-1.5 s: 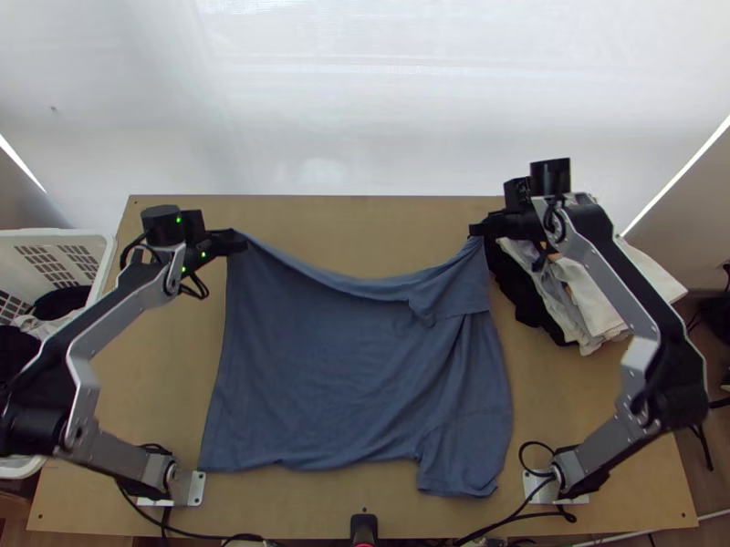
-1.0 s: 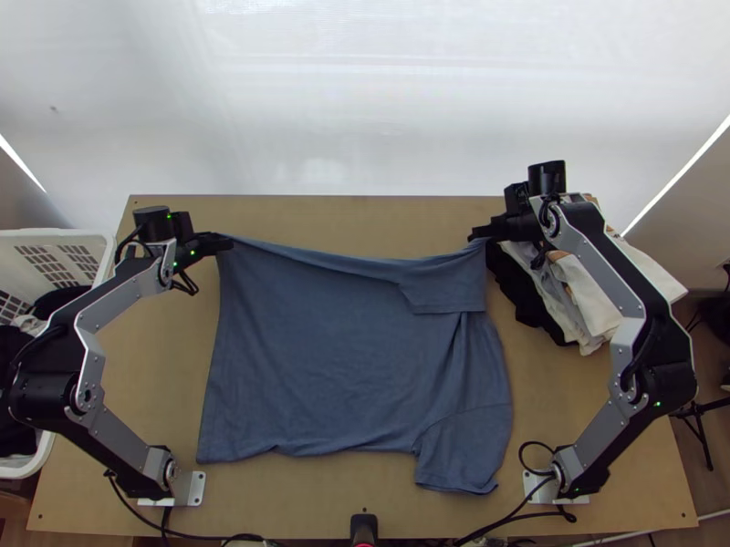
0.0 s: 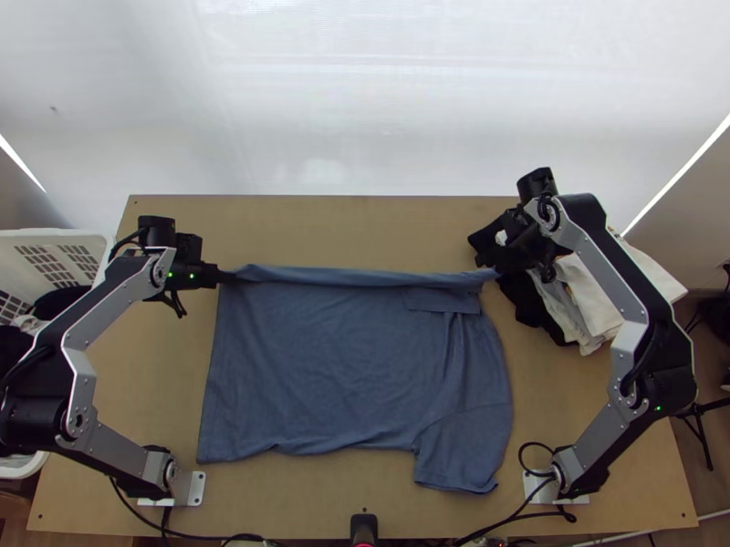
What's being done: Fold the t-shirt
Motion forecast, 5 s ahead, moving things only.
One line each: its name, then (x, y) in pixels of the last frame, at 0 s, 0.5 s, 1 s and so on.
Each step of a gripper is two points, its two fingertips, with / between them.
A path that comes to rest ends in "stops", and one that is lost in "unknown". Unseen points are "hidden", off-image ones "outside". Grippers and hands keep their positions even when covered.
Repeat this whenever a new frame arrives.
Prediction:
robot's left gripper: (221, 278)/(221, 278) (210, 295)/(210, 295) (211, 305)/(211, 305) (195, 289)/(224, 297) (203, 301)/(233, 306) (210, 310)/(240, 313) (210, 309)/(240, 312) (209, 304)/(239, 307) (193, 373)/(224, 390) (177, 426)/(196, 460) (187, 437)/(203, 473)
robot's right gripper: (497, 272)/(497, 272) (509, 295)/(509, 295) (509, 308)/(516, 307) (496, 330)/(538, 323) (491, 401)/(536, 410) (484, 418)/(516, 428) (491, 424)/(511, 430) (496, 429)/(502, 430) (497, 424)/(497, 424) stops

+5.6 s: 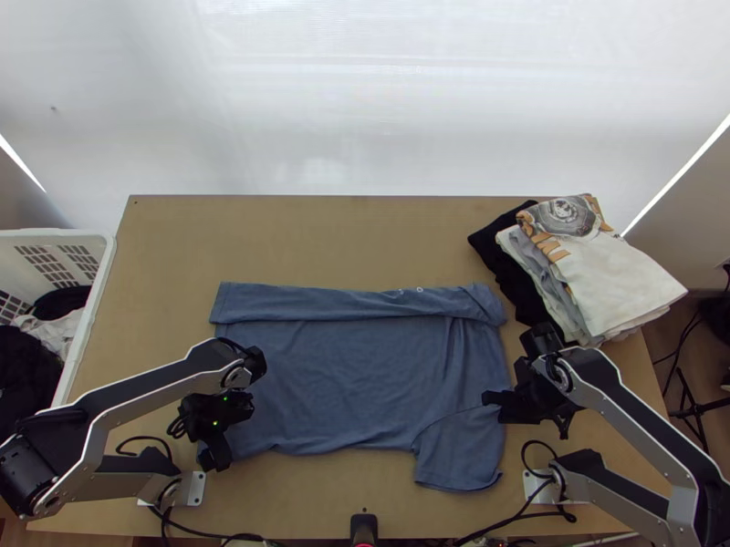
blue t-shirt: (357, 374) (357, 374) (363, 372) (365, 369) (367, 363) (366, 352) (365, 340) (362, 330) (360, 322) stops
robot's left gripper: (191, 443)/(206, 475) (204, 457)/(204, 457) (233, 418)/(233, 418) (231, 407)/(231, 407) (226, 387)/(226, 387) (215, 383)/(215, 383) (206, 363)/(206, 363) (203, 330)/(203, 330) (209, 302)/(209, 302) (198, 292)/(224, 293) (188, 289)/(219, 280)
robot's right gripper: (498, 421)/(498, 421) (499, 419)/(499, 419) (500, 403)/(501, 403) (503, 394)/(503, 394) (508, 384)/(508, 384) (516, 375)/(516, 375) (518, 356)/(518, 356) (515, 324)/(515, 324) (503, 289)/(503, 289) (494, 272)/(502, 276) (442, 242)/(477, 252)

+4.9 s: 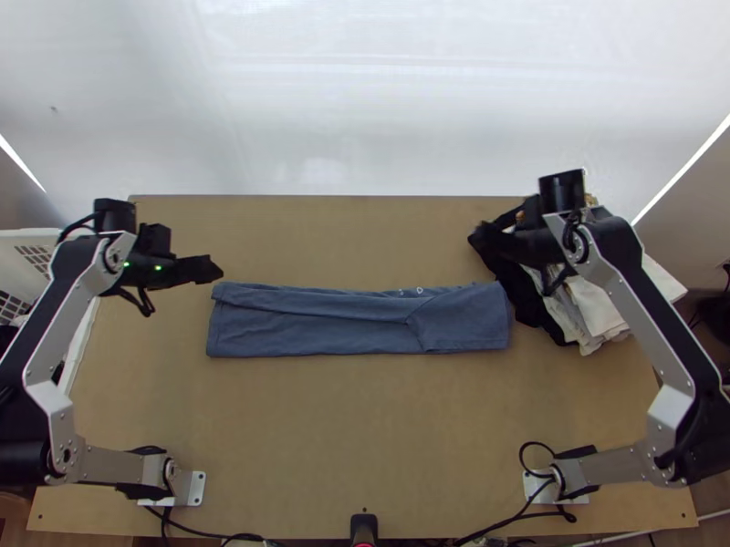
blue t-shirt: (359, 320) (359, 320) (359, 320) (359, 320) (359, 320) (362, 319) (301, 316) (275, 310) (294, 303) (332, 310) (341, 312)
robot's left gripper: (191, 282)/(222, 276) (186, 312)/(214, 297) (189, 318)/(215, 304) (199, 317)/(221, 303) (223, 326)/(244, 313) (244, 312)/(247, 311) (188, 303)/(188, 303) (146, 289)/(146, 289) (217, 263)/(217, 263) (311, 289)/(312, 289) (364, 296)/(365, 296)
robot's right gripper: (464, 242)/(497, 252) (355, 269)/(393, 276) (328, 284)/(365, 291) (328, 293)/(364, 299) (331, 295)/(366, 302) (340, 283)/(376, 291) (385, 254)/(421, 266) (425, 255)/(459, 270) (460, 251)/(492, 270) (483, 250)/(513, 273) (491, 256)/(520, 279)

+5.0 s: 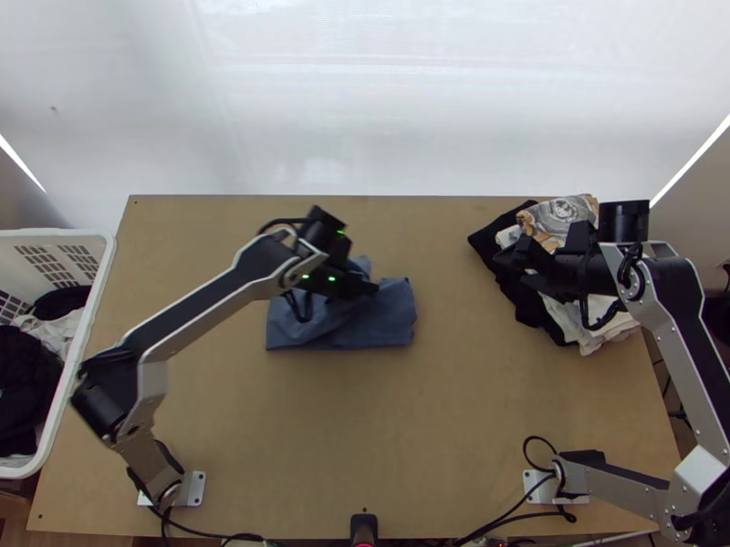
blue t-shirt: (341, 312) (346, 317) (350, 319) (350, 319) (352, 316) (353, 315) (353, 315) (354, 315) (352, 315) (344, 317) (379, 280)
robot's left gripper: (364, 296)/(365, 296) (385, 289)/(418, 302) (339, 265)/(374, 273) (304, 252)/(339, 256) (279, 243)/(314, 246) (267, 238)/(302, 239) (264, 240)/(299, 242) (259, 238)/(295, 240) (252, 238)/(287, 239) (251, 236)/(286, 237) (241, 237)/(277, 237)
robot's right gripper: (491, 256)/(520, 279) (482, 267)/(511, 289) (415, 309)/(453, 317) (373, 304)/(403, 304) (397, 289)/(400, 289) (423, 273)/(424, 273) (422, 294)/(460, 300) (401, 300)/(433, 310) (402, 300)/(432, 311) (375, 309)/(404, 316) (386, 283)/(389, 284)

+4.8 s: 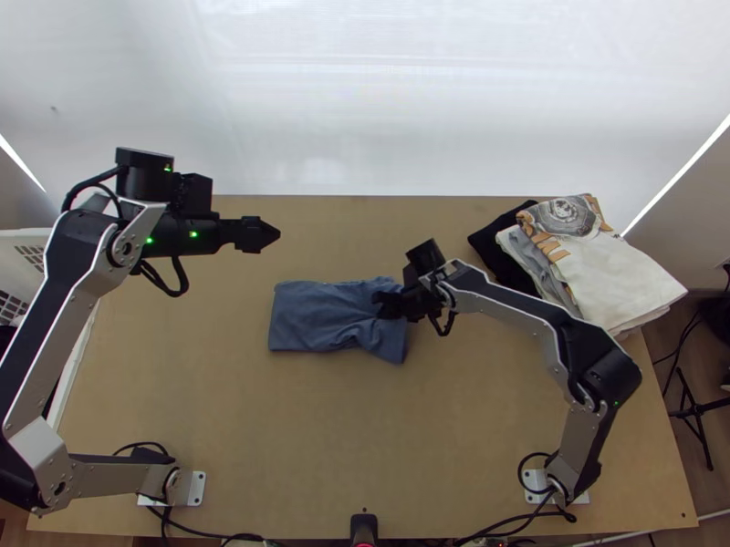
blue t-shirt: (340, 318) (438, 224) (521, 169) (579, 173) (593, 201) (602, 246) (604, 258) stops
robot's left gripper: (246, 235)/(282, 236) (244, 239)/(279, 239) (251, 239)/(285, 240) (253, 236)/(287, 237) (251, 234)/(286, 235) (246, 232)/(280, 233) (241, 226)/(275, 227) (219, 222)/(254, 218) (207, 226)/(242, 220) (192, 238)/(226, 230) (166, 243)/(206, 241)
robot's right gripper: (378, 314)/(382, 315) (426, 214)/(428, 217) (572, 123)/(573, 127) (609, 142)/(610, 146) (626, 185)/(627, 189) (651, 242)/(666, 269) (687, 254)/outside (634, 243)/(682, 262) (626, 230)/(672, 249) (556, 199)/(598, 209) (570, 158)/(624, 168)

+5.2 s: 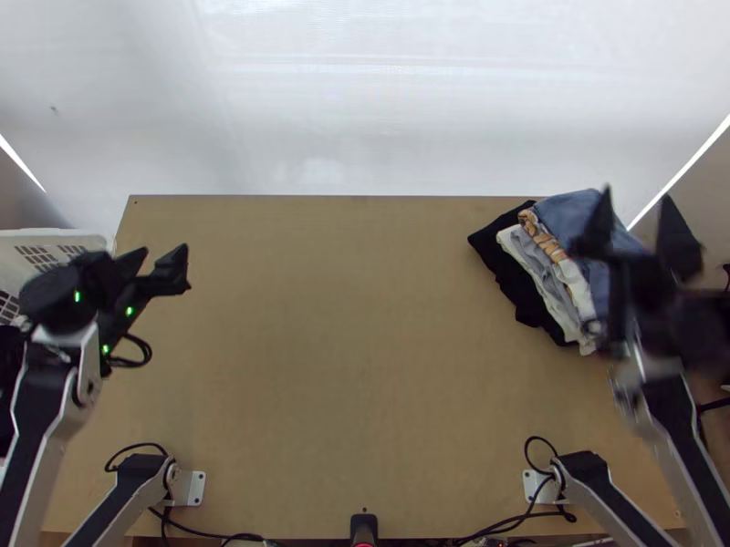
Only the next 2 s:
robot's left gripper: (148, 248)/(190, 245) (104, 278)/(152, 272) (138, 316)/(182, 315) (152, 331)/(193, 331) (152, 332)/(194, 332)
robot's right gripper: (601, 180)/(663, 190) (584, 297)/(644, 297) (522, 324)/(571, 315) (512, 334)/(558, 325) (512, 334)/(557, 325)

